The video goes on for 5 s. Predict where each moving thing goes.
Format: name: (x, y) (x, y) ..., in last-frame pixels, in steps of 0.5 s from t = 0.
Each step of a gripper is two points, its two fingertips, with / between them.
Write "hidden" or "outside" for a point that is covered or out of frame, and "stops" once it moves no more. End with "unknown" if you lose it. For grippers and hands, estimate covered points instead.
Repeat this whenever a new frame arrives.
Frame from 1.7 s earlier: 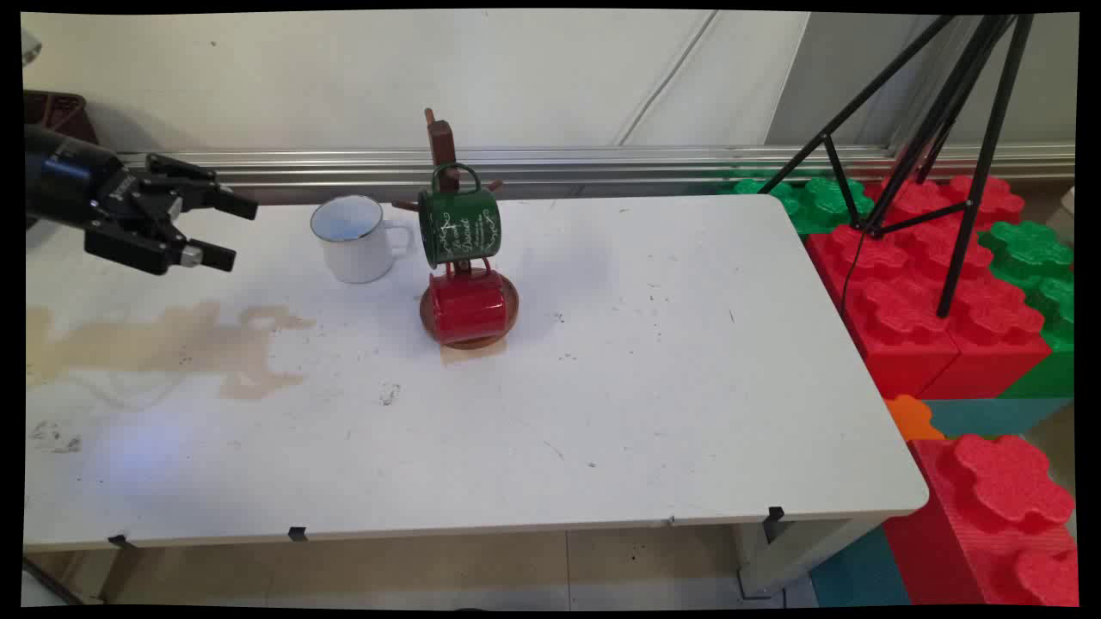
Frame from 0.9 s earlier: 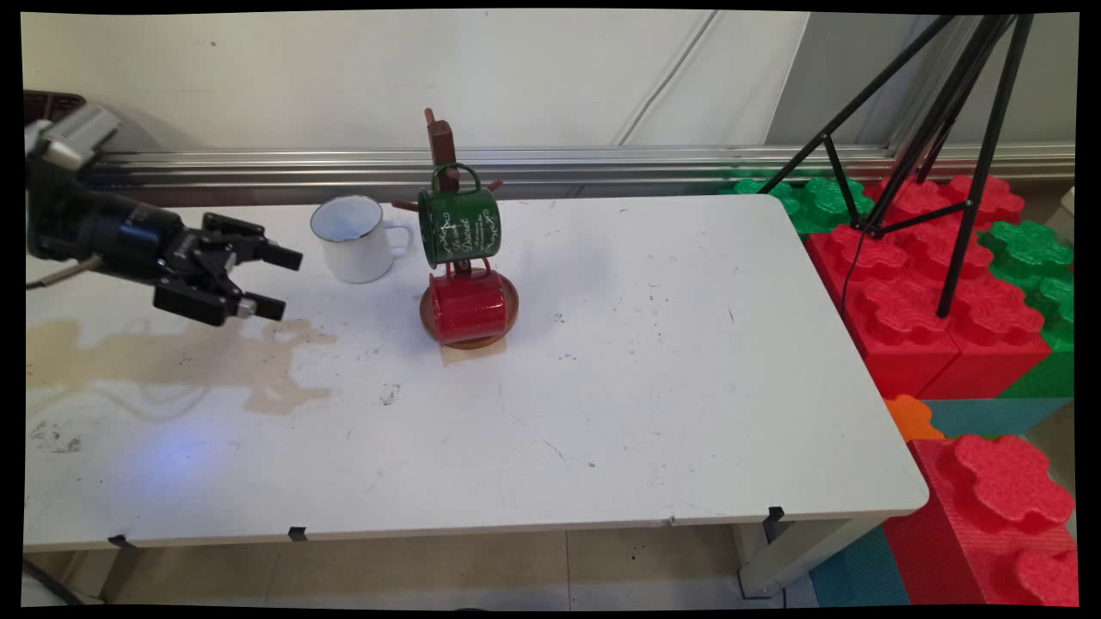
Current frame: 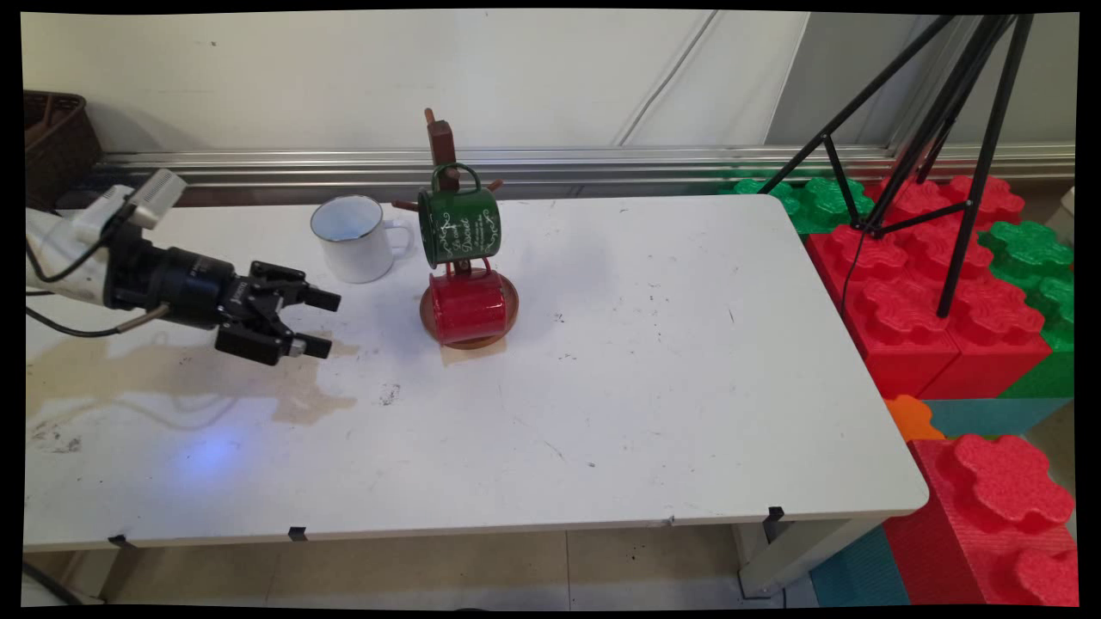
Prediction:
red mug: (468, 304) (468, 304) (468, 304) (468, 304) (468, 304) (468, 304) (467, 303) (466, 301) (465, 298) (463, 307) (457, 326)
black robot gripper: (330, 349)/(339, 303) (356, 344)/(361, 301) (388, 342)/(390, 303) (420, 340)/(418, 306) (442, 340)/(437, 306) (457, 336)/(451, 306) (465, 330)/(459, 306) (468, 322)/(464, 305) (470, 314)/(468, 305) (469, 322)/(467, 314) (460, 344)/(459, 334)

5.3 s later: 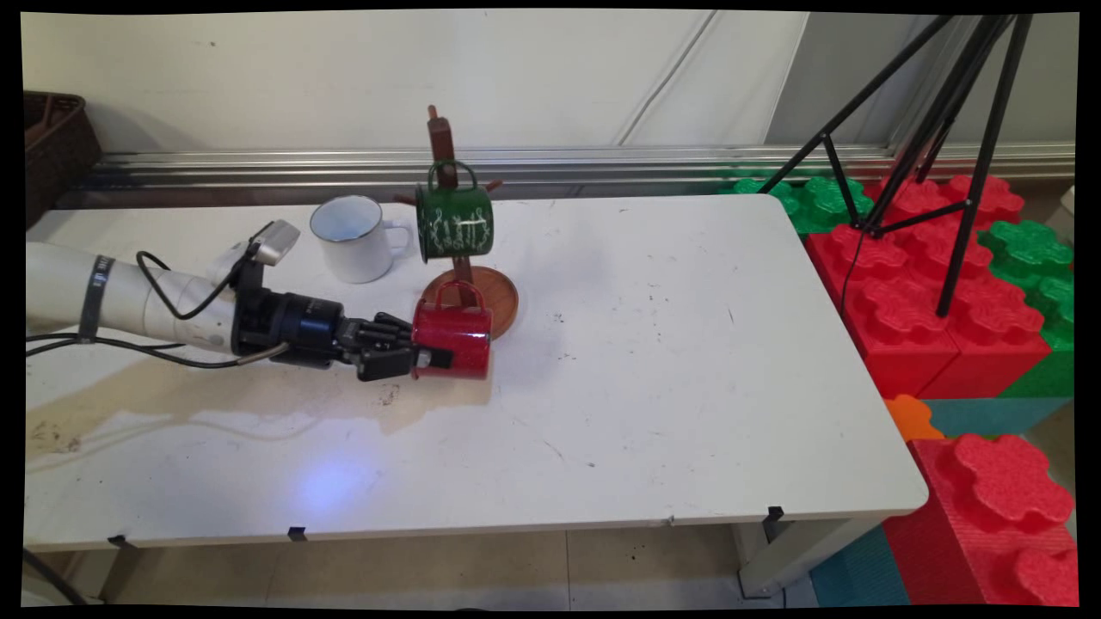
red mug: (451, 339) (424, 337) (391, 332) (352, 320) (322, 314) (301, 314) (287, 318) (276, 323) (263, 328) (254, 336) (248, 344)
black robot gripper: (452, 359)/(452, 349) (422, 362)/(424, 350) (385, 358)/(389, 344) (342, 350)/(348, 332) (310, 346)/(320, 324) (287, 347)/(300, 323) (272, 350)/(286, 326) (257, 356)/(273, 331) (243, 361)/(258, 337) (233, 367)/(249, 343) (225, 371)/(241, 347)

